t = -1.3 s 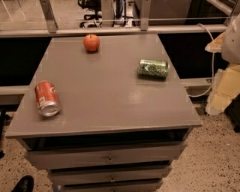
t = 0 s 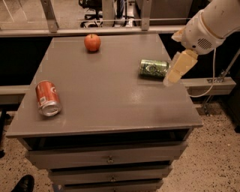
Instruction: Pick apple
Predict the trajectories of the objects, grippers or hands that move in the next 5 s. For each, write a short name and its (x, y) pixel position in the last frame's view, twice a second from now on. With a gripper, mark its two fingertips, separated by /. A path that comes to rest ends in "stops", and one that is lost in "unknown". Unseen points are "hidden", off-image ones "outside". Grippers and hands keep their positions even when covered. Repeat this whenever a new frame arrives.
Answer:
robot gripper: (166, 83)/(173, 37) (149, 77)/(159, 37) (144, 76)/(155, 38) (128, 69)/(140, 37) (113, 66)/(127, 38) (111, 67)/(126, 39) (106, 69)/(121, 42) (101, 61)/(119, 36) (97, 54)/(115, 30) (92, 54)/(110, 31) (85, 55)/(103, 33)

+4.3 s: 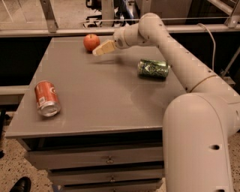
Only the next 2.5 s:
red apple: (91, 43) (91, 43) (92, 42) (92, 42) (93, 42) (97, 37)
robot gripper: (94, 53)/(113, 30) (87, 54)/(105, 33) (85, 53)/(102, 34) (87, 51)/(99, 36) (88, 49)/(97, 37) (93, 45)/(102, 32)

